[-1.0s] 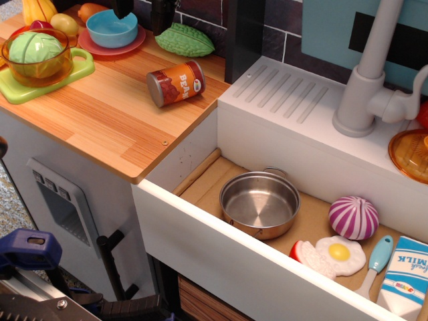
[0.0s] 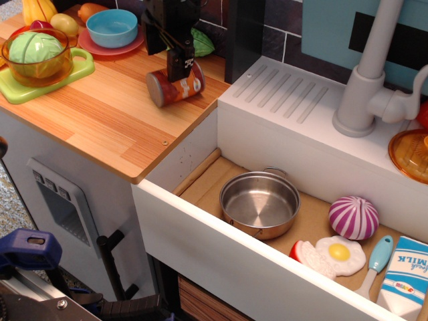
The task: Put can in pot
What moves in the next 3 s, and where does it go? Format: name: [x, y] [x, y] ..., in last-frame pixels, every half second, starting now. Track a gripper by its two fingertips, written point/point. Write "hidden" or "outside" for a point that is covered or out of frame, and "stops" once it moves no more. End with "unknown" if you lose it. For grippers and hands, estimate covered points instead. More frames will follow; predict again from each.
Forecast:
orange can of beans: [176, 84] [172, 80] [166, 75] [197, 84] [276, 98] [285, 165] [274, 173]
black robot gripper: [151, 54]/[175, 81] [153, 61]/[177, 86] [146, 69]/[170, 94] [177, 78]/[209, 99] [251, 98]/[299, 111] [260, 165]/[308, 177] [247, 174]/[298, 185]

